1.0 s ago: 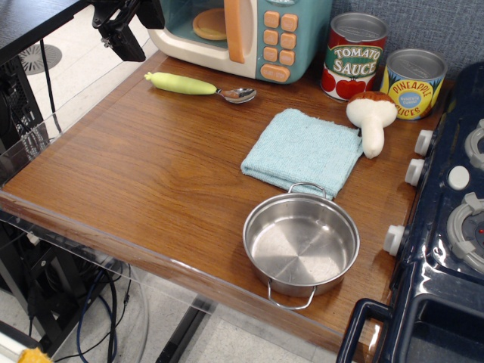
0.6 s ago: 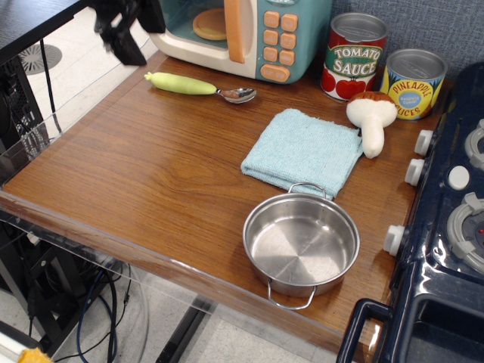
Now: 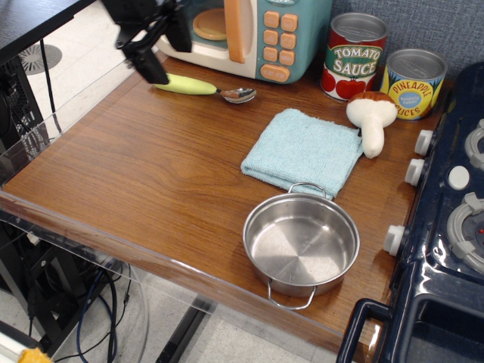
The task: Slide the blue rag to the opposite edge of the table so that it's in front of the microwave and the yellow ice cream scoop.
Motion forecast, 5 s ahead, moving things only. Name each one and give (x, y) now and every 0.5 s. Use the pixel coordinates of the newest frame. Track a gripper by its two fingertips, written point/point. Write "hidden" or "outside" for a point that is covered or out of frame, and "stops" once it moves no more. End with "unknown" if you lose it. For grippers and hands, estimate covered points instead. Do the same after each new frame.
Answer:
light blue folded rag: (304, 152) (304, 152) (304, 152) (304, 152) (304, 152) (266, 147) (205, 139) (171, 132) (160, 130) stops
black robot gripper: (161, 83)/(184, 51) (225, 106)/(257, 78) (289, 129)/(330, 104) (284, 157)/(323, 137) (280, 171)/(318, 150) (243, 165)/(279, 144) (183, 156)/(214, 132) (143, 144)/(170, 119) (121, 133)/(145, 107) (124, 114)/(149, 85) (126, 77)/(151, 44)

